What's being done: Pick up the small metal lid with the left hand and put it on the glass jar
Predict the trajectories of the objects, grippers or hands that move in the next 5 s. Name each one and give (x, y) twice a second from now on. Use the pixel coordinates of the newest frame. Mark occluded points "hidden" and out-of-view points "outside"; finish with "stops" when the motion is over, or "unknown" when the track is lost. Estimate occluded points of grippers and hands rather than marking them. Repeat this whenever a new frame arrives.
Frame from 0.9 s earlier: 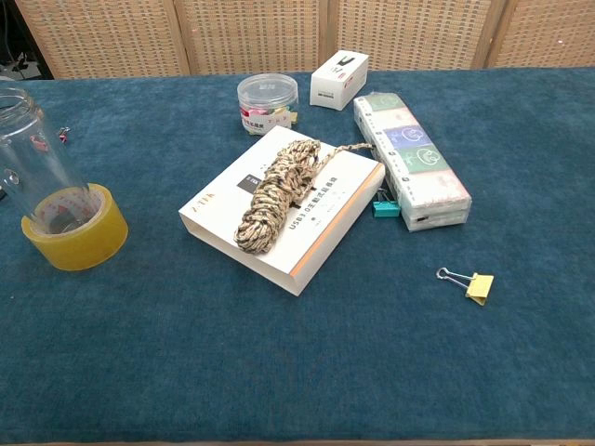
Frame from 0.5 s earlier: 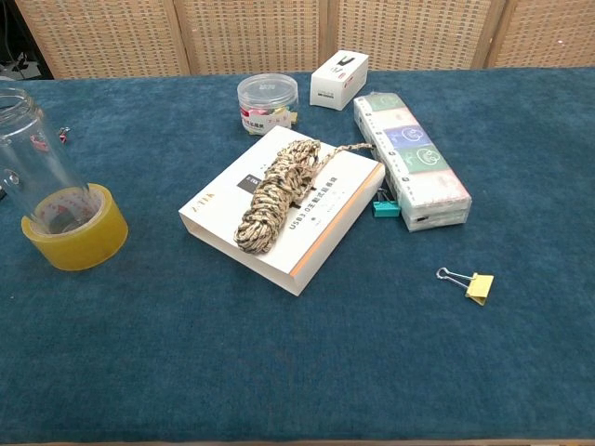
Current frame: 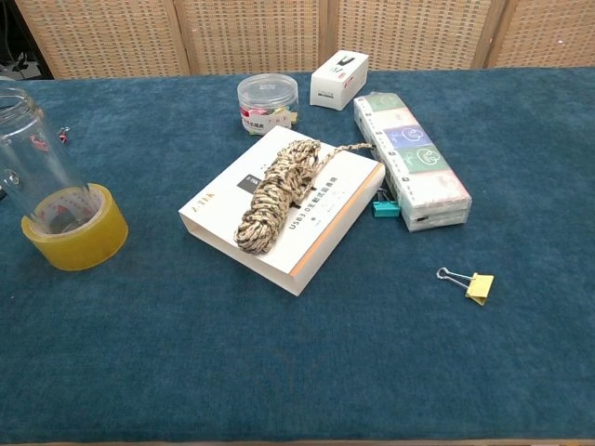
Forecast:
small metal lid: hidden hidden hidden hidden hidden hidden hidden (0, 16) (1, 57) (2, 90) (4, 100)

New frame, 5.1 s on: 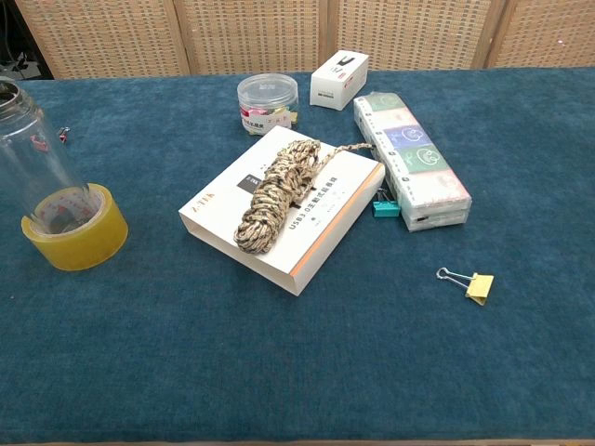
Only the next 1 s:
small metal lid: (4, 101) (12, 121) (12, 121)

